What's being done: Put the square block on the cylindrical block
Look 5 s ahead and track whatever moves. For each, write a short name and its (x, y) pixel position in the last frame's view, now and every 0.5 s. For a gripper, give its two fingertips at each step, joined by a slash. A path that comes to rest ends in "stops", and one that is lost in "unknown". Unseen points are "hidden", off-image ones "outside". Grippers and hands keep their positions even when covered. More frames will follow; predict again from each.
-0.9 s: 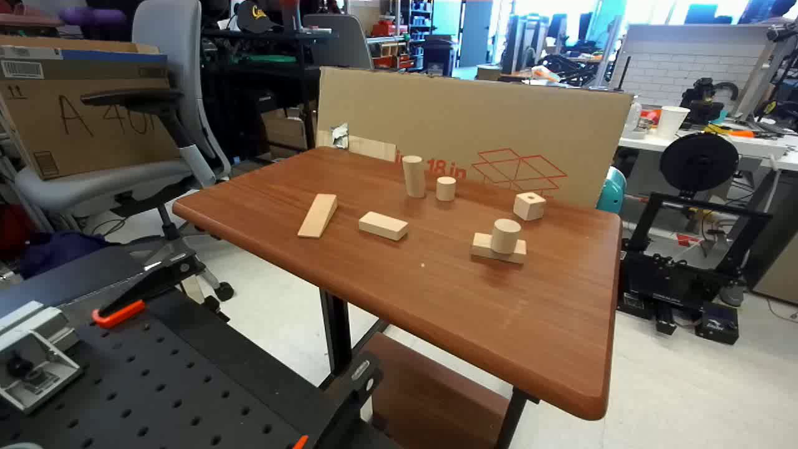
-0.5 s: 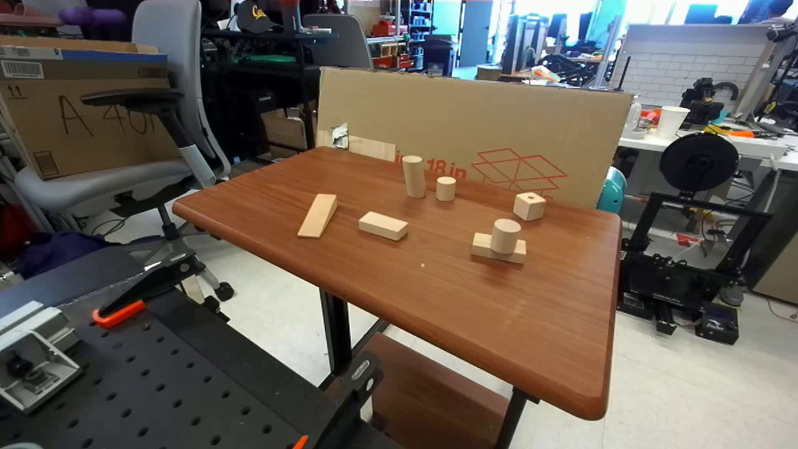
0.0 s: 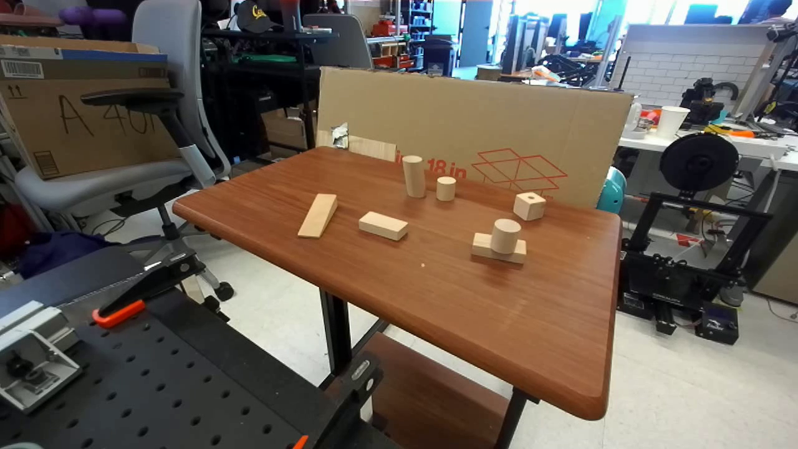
wooden cube with hole: (529, 206) (529, 206) (529, 206) (529, 206) (529, 206) (529, 206) (529, 206) (529, 206) (529, 198) (519, 168) (501, 159)
gripper: outside outside (515, 96)/(425, 90) (537, 149)/(466, 139) (590, 161)/(517, 148) (598, 187)/(530, 169) (577, 212)/(518, 191) (550, 218)/(511, 202) (537, 208)/(517, 201) (530, 175)/(506, 169) (514, 163)/(486, 157)

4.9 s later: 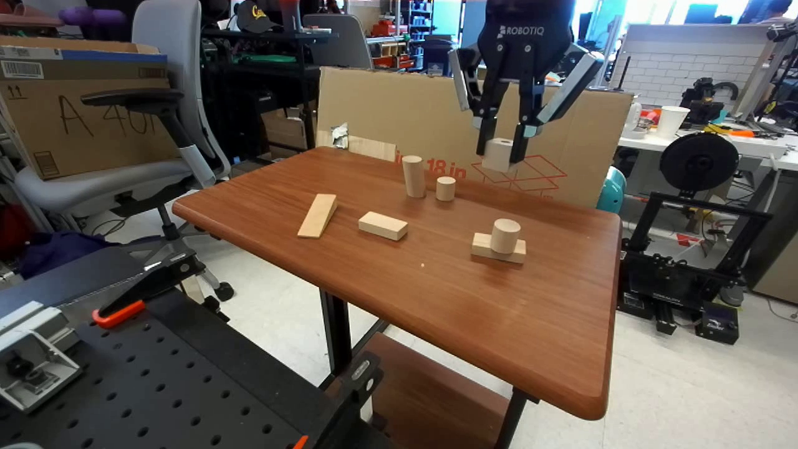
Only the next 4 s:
wooden cube with hole: (500, 156) (510, 177) (518, 197) (519, 210) (518, 216) (515, 215) (508, 214) stops
gripper: (514, 163)/(486, 157) (518, 187)/(488, 179) (536, 205)/(505, 197) (531, 228)/(501, 219) (532, 226)/(502, 217) (529, 228)/(500, 219) (522, 223)/(494, 215) (534, 221)/(476, 206) (515, 174)/(437, 158)

